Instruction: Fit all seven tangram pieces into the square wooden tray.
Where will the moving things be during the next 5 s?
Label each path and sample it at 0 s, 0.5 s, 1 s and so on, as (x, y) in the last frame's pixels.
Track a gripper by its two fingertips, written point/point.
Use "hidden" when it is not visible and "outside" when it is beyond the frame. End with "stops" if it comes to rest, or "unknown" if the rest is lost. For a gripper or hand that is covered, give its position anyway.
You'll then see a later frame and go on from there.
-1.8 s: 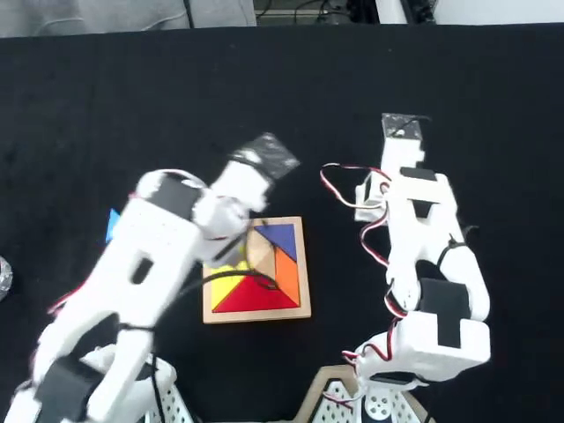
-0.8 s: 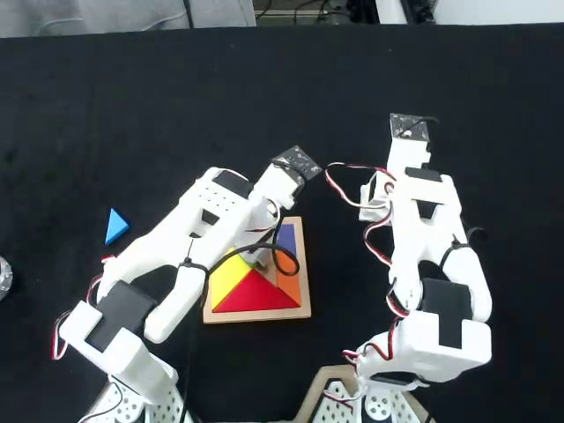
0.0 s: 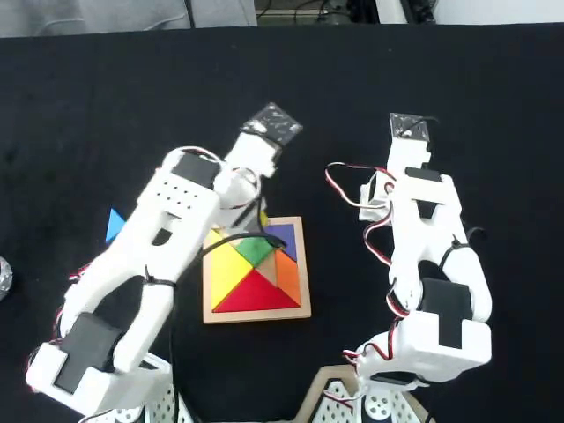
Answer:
left gripper: (241, 218)/(264, 226) (250, 240)/(268, 250) (239, 235)/(257, 244) (228, 229)/(245, 238) (219, 223)/(238, 230) (213, 216)/(232, 223) (195, 213)/(216, 218) (97, 205)/(123, 201) (100, 213)/(132, 208) (103, 219)/(140, 215) (105, 221)/(142, 220)

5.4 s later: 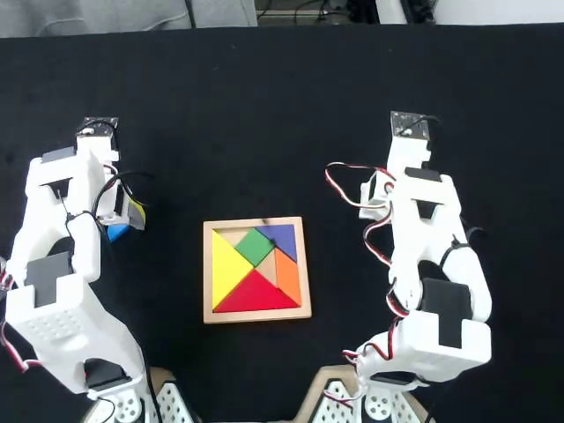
small light blue triangle piece: (115, 226) (114, 226) (141, 217) hidden hidden hidden hidden hidden (233, 235) stops
left gripper: (106, 222)/(142, 221) (106, 222)/(128, 221) (158, 215)/(177, 220) (235, 226)/(237, 243) (234, 226)/(236, 245) (233, 227)/(235, 259) (197, 191)/(208, 220) (136, 130)/(166, 144) (76, 69)/(124, 69) (24, 133)/(75, 120) (0, 265)/(65, 250)
right gripper: (387, 203)/(395, 204) (387, 203)/(395, 204) (389, 202)/(397, 203) (400, 200)/(408, 202) (400, 200)/(408, 202) (400, 200)/(408, 202) (398, 178)/(407, 180) (395, 142)/(404, 143) (392, 106)/(402, 106) (443, 173)/(457, 174) outside

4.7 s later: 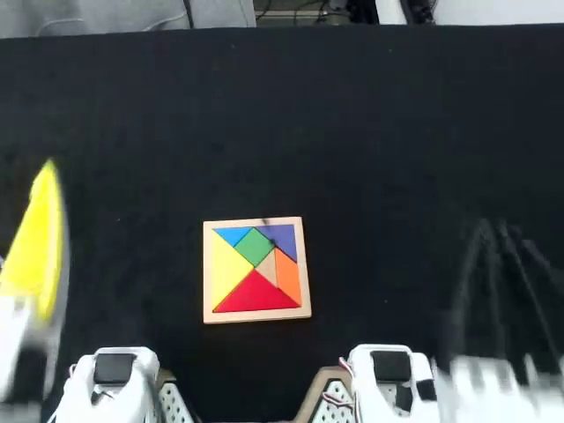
left gripper: (0, 181)/(50, 160) (0, 321)/(74, 311) (61, 246)/(115, 241) (93, 205)/(137, 201) (120, 181)/(156, 177) (124, 216)/(162, 213) (122, 225)/(160, 222) (126, 241)/(165, 241) (133, 277)/(169, 281) (125, 284)/(159, 283) (125, 284)/(159, 283)
right gripper: (484, 220)/(501, 221) outside (443, 288)/(457, 286) (407, 227)/(417, 226) (374, 185)/(381, 185) (355, 228)/(362, 228) (349, 264)/(356, 263) (349, 264)/(356, 263) (349, 267)/(356, 266) (349, 277)/(356, 277) (350, 277)/(357, 276)

